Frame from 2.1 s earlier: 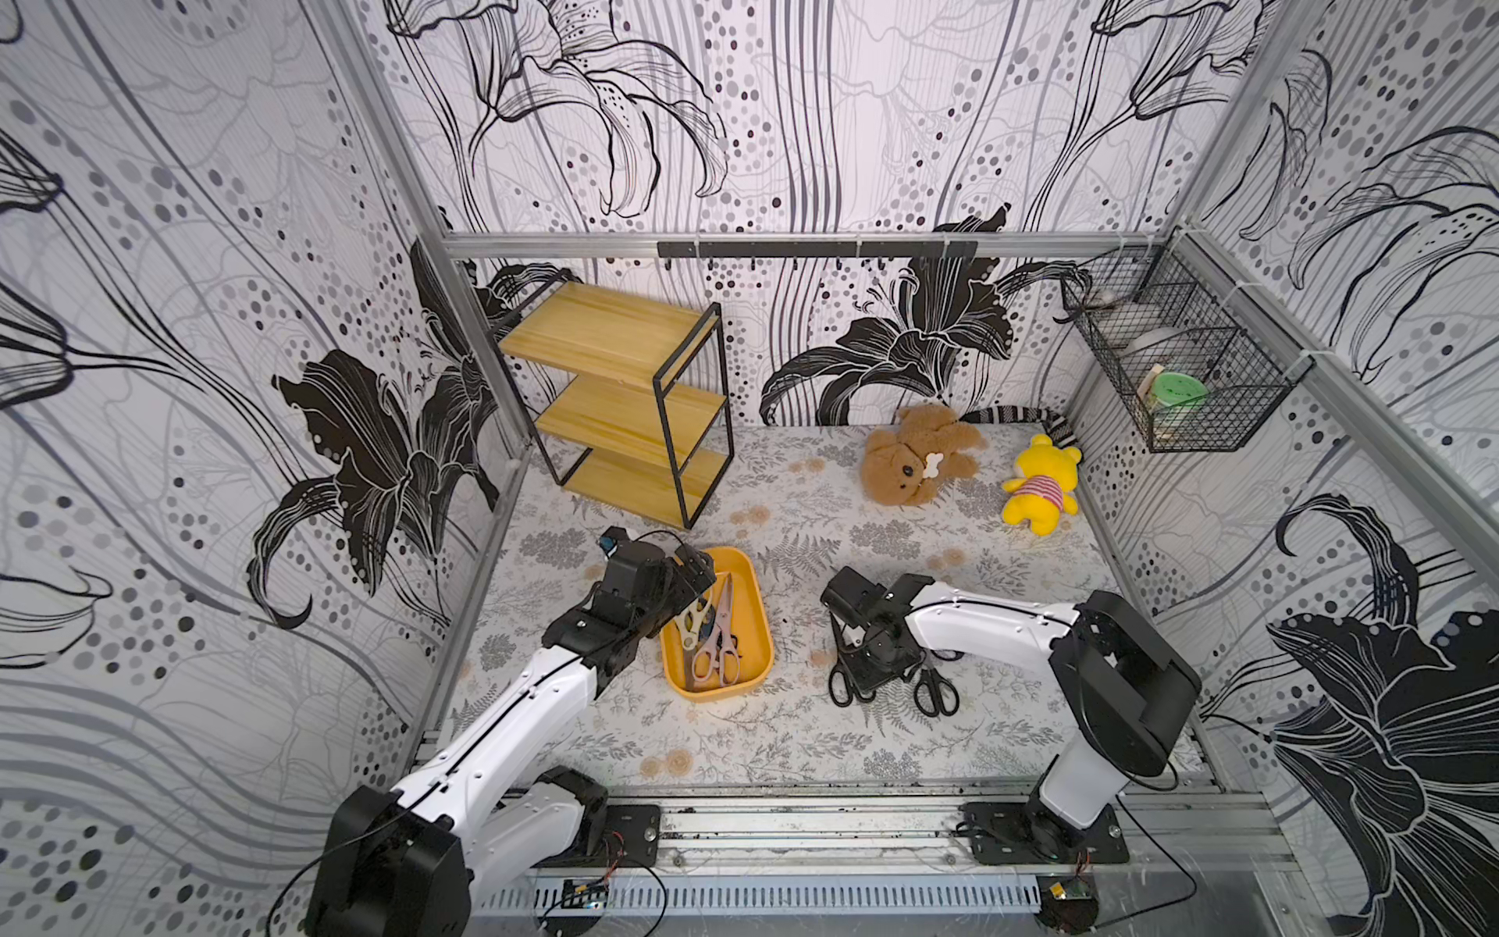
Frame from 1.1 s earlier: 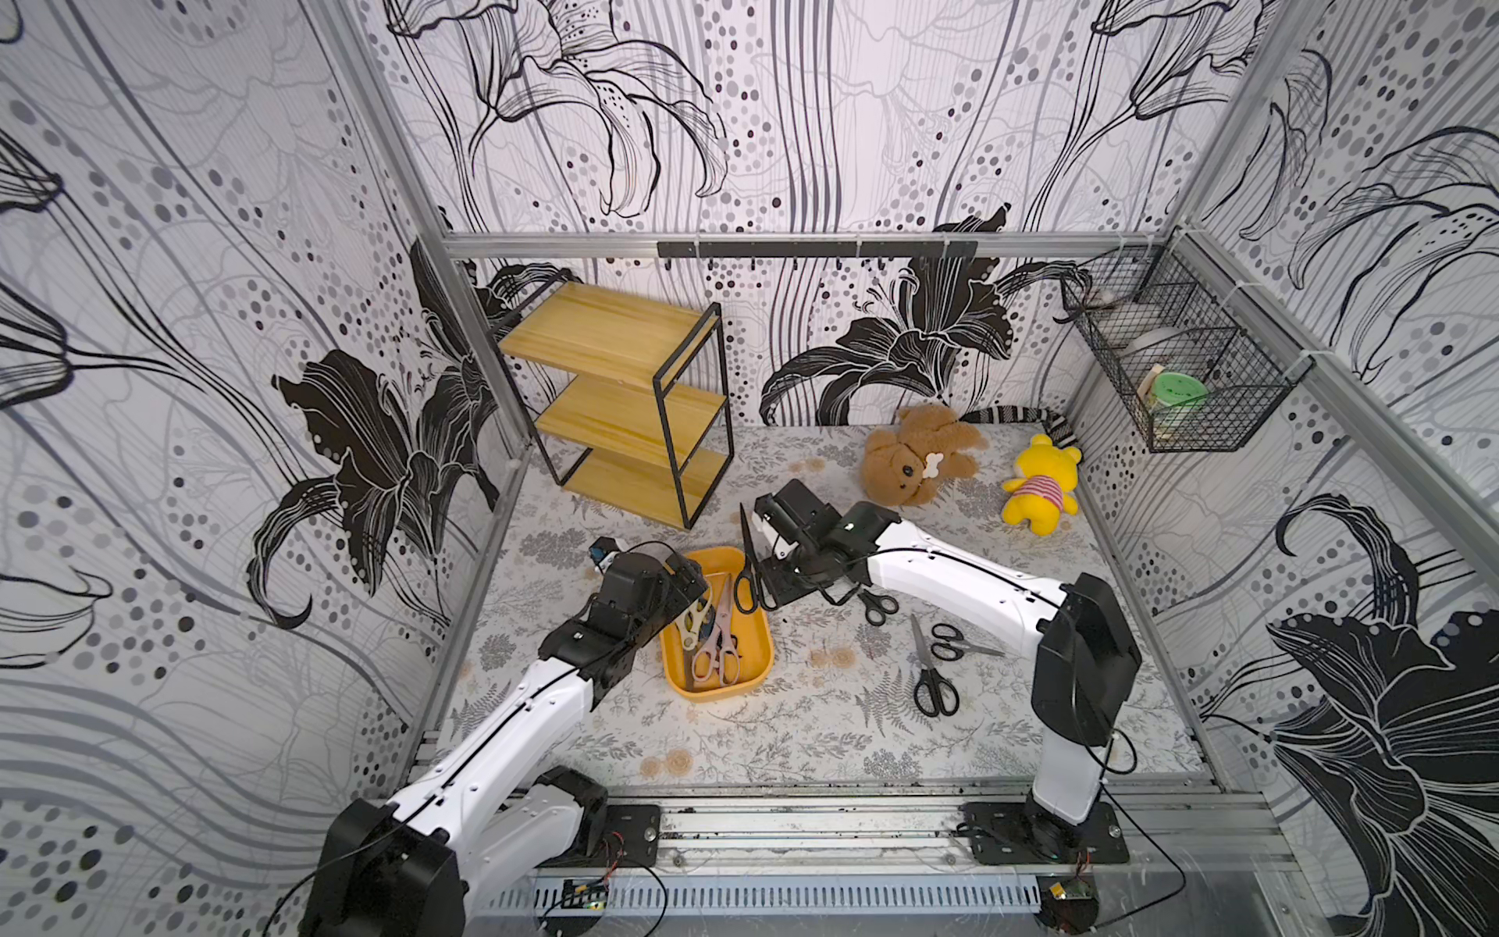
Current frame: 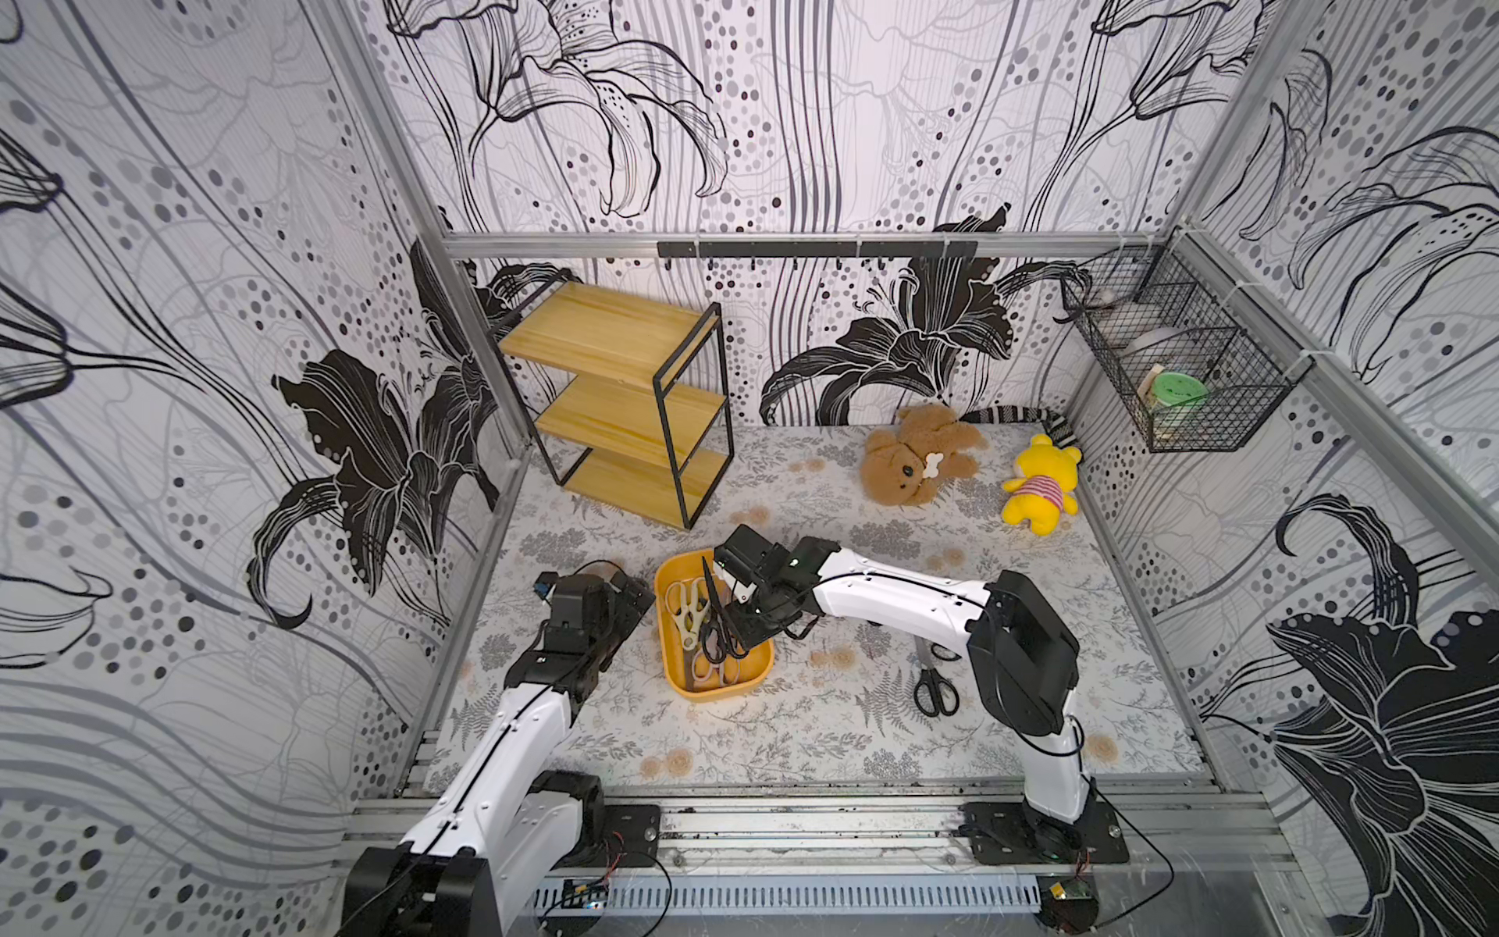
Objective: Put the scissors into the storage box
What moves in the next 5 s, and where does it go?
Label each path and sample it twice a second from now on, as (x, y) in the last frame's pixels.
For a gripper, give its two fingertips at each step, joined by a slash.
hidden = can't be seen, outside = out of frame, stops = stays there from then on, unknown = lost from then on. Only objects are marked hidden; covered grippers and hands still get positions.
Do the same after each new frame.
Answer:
robot's left gripper: (612, 630)/(644, 583) (613, 628)/(644, 582) (613, 628)/(644, 581) (620, 603)/(653, 560) (662, 587)/(706, 554) stops
robot's right gripper: (741, 633)/(744, 631) (742, 641)/(745, 639) (736, 642)/(746, 637) (737, 601)/(747, 596) (822, 575)/(831, 573) (860, 598)/(869, 596) (863, 611)/(872, 609) stops

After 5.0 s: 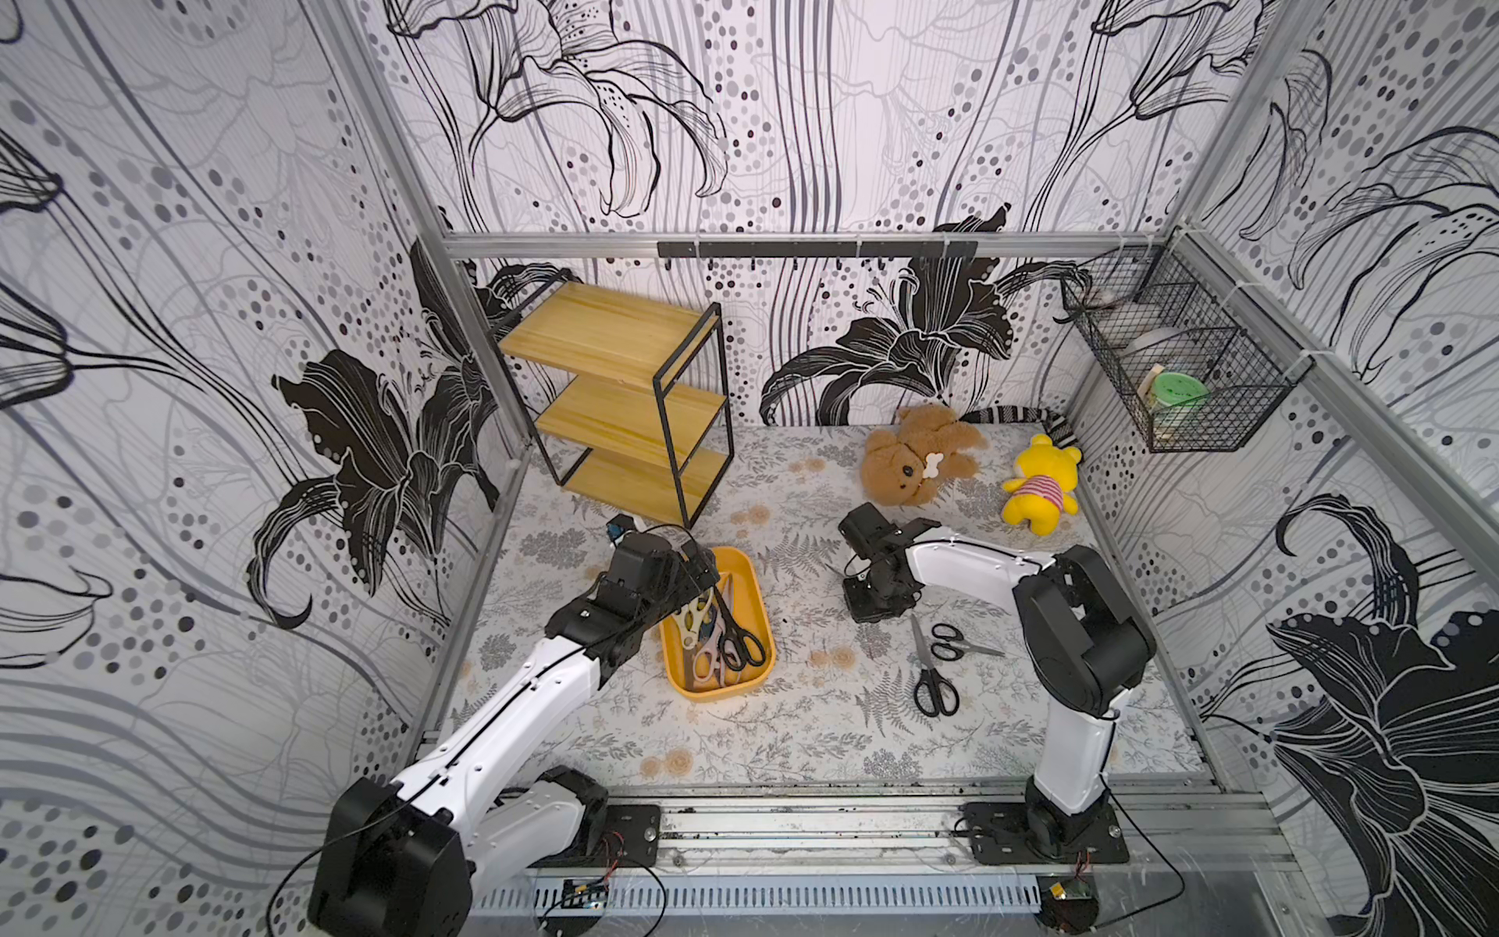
small black-handled scissors: (869, 600) (808, 595) (755, 604) (730, 623) stops
robot's left gripper: (665, 588)/(711, 556) (655, 587)/(702, 554) (638, 590)/(682, 553) (616, 593)/(654, 551) (615, 599)/(652, 556) (615, 599)/(652, 556) (616, 600)/(655, 557) (657, 578)/(700, 542) (719, 583)/(771, 563) stops
robot's right gripper: (862, 616)/(865, 615) (790, 603)/(794, 602) (734, 610)/(737, 610) (717, 639)/(721, 639) (728, 650)/(732, 650) (720, 644)/(738, 643) (722, 608)/(744, 604) (794, 557)/(817, 554) (893, 586)/(919, 588) (934, 626)/(954, 629) (931, 613)/(944, 619)

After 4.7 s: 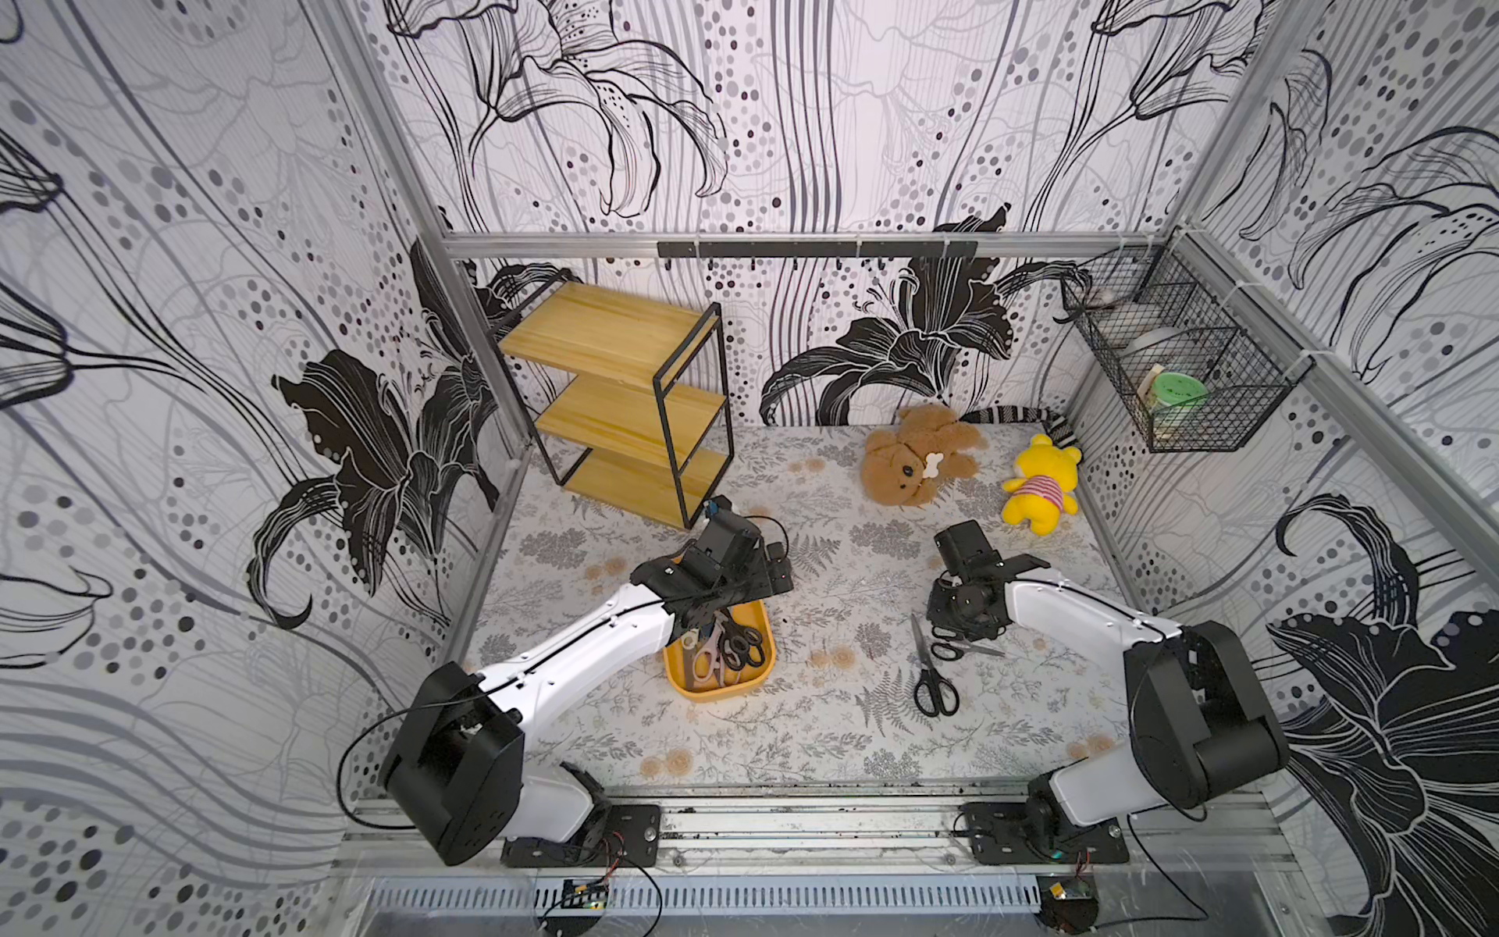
small black-handled scissors: (960, 642) (960, 642) (958, 636) (954, 627) (945, 604) (946, 603) (949, 604) (900, 598) hidden hidden (710, 647)
robot's left gripper: (732, 580)/(787, 565) (717, 593)/(773, 578) (712, 595)/(768, 581) (709, 590)/(765, 576) (707, 589)/(763, 575) (704, 588)/(761, 574) (697, 580)/(752, 563) (673, 584)/(725, 559) (632, 600)/(672, 562) (612, 626)/(639, 578) (609, 623)/(635, 576)
robot's right gripper: (937, 618)/(954, 623) (932, 613)/(944, 619) (932, 624)/(945, 631) (925, 612)/(937, 619) (914, 591)/(927, 597) (922, 594)/(924, 595) (926, 604)/(928, 605) (880, 602)/(882, 602) (789, 584)/(791, 584) (706, 641)/(707, 640) (697, 657)/(702, 654)

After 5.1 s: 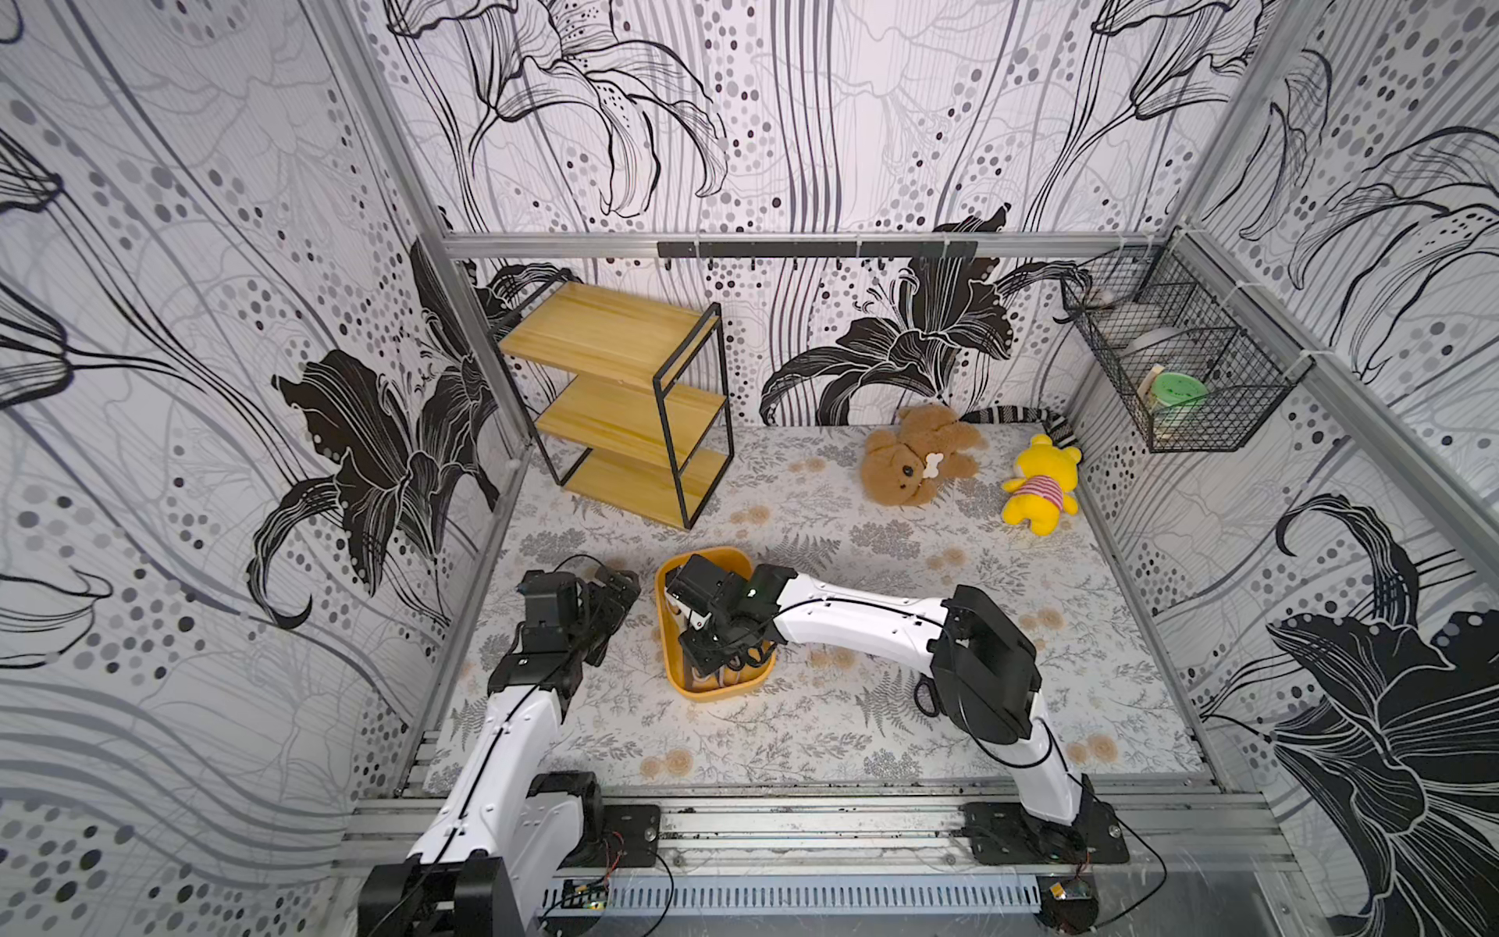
black-handled scissors with long silver blades: (932, 675) (932, 675) (932, 675) (932, 675) (932, 675) (932, 675) (932, 675) (897, 630) (862, 585) (774, 571) (730, 607)
robot's left gripper: (609, 623)/(635, 575) (601, 603)/(631, 556) (649, 579)/(690, 544) (724, 584)/(780, 568) (729, 590)/(785, 577) (724, 588)/(780, 575) (721, 586)/(778, 572) (718, 584)/(775, 570) (667, 593)/(717, 565) (623, 629)/(659, 586) (611, 626)/(643, 580)
robot's right gripper: (693, 658)/(704, 651) (691, 638)/(710, 626) (772, 568)/(792, 562) (857, 616)/(879, 614) (900, 686)/(922, 686) (901, 690)/(921, 691) (902, 694)/(918, 695) (907, 691)/(911, 691) (862, 623)/(866, 623) (751, 586)/(754, 586) (707, 637)/(711, 636)

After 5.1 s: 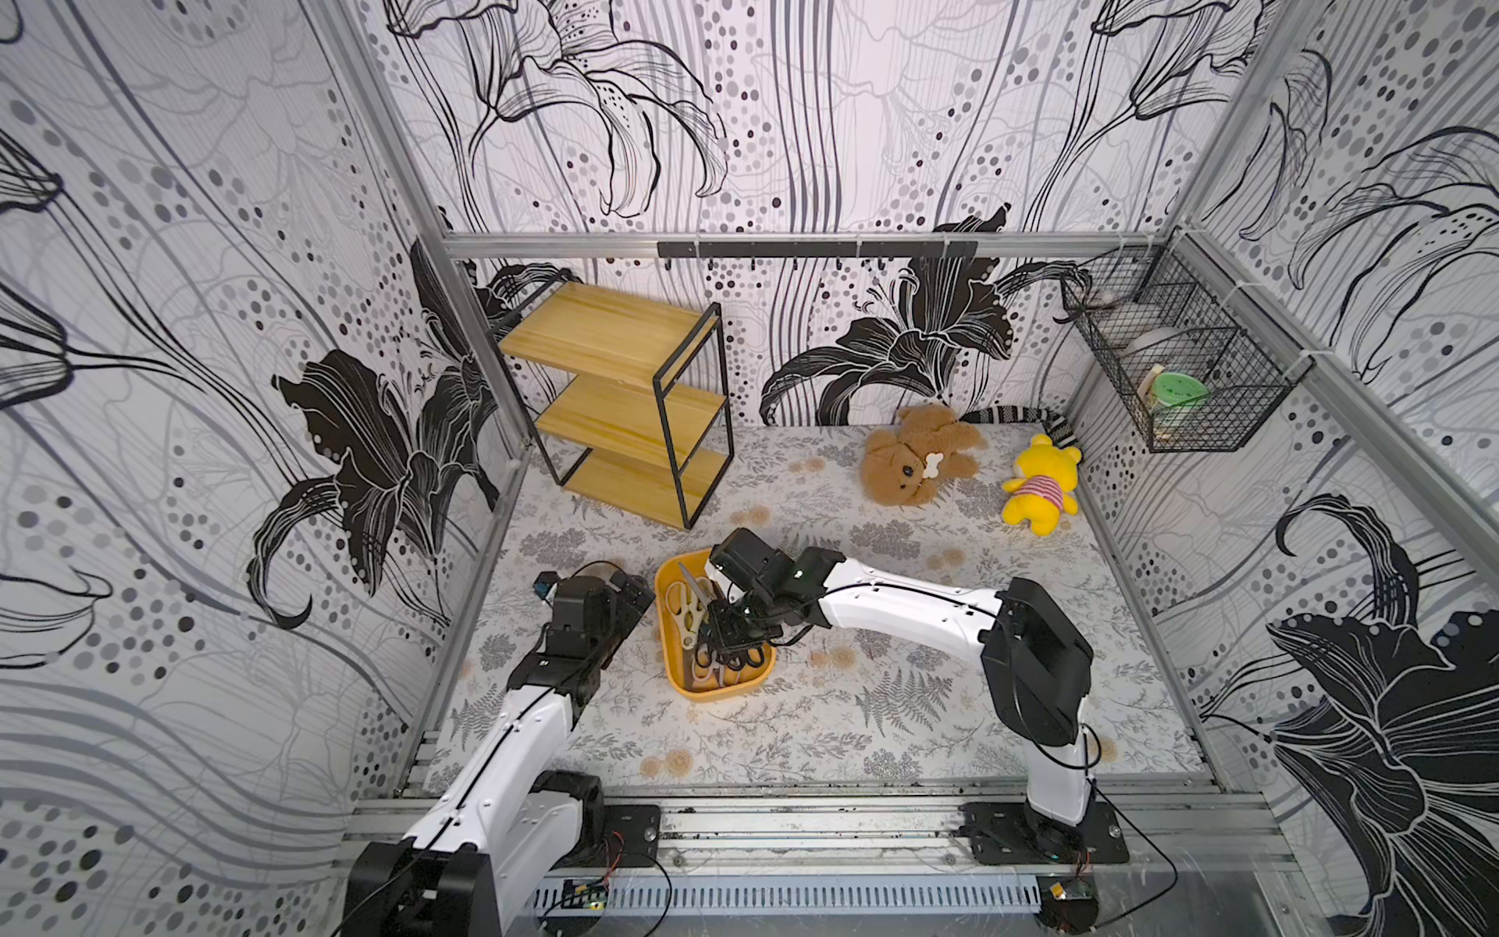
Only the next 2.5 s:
robot's left gripper: (610, 626)/(642, 580) (608, 626)/(640, 580) (579, 602)/(619, 559) (556, 567)/(610, 540) (569, 552)/(625, 535) (574, 552)/(631, 538)
robot's right gripper: (711, 642)/(715, 642) (715, 650)/(730, 647) (756, 597)/(776, 591) (949, 556)/(970, 556) (977, 571)/(997, 570) (969, 561)/(1013, 557)

